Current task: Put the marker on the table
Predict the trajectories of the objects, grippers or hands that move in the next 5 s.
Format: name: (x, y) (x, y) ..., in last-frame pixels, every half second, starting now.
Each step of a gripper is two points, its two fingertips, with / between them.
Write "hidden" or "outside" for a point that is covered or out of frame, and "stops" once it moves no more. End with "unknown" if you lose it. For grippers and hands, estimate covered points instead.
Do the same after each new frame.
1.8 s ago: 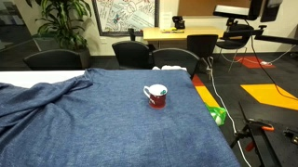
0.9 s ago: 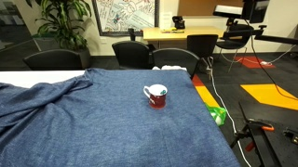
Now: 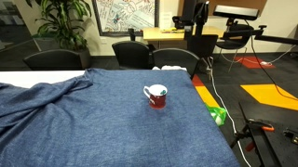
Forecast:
gripper: (197, 37)/(188, 39) (192, 50)/(178, 51) (191, 59)/(176, 60) (191, 65)/(176, 67) (191, 66)/(176, 68) (185, 75)/(169, 75) (180, 79)/(163, 79) (177, 82)/(161, 82) (171, 86)/(161, 86) (167, 85)/(158, 85) (165, 88)/(157, 88)

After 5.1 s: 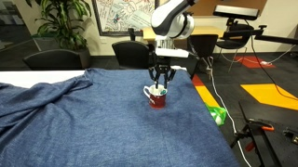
white marker with teal cap: (159, 96) (159, 96) (158, 96) (159, 90) (157, 86) (153, 83) (143, 86) (134, 98) (140, 118) (142, 122) (142, 122)
gripper: (165, 88)/(157, 88) (164, 92)/(157, 92) (161, 94)/(158, 94) (161, 90)/(158, 91) (164, 81)/(160, 82) (162, 79)/(159, 80) (144, 83)/(141, 85) (137, 96)/(133, 99) (143, 112)/(139, 115) (148, 110)/(135, 120) (145, 99)/(128, 110)

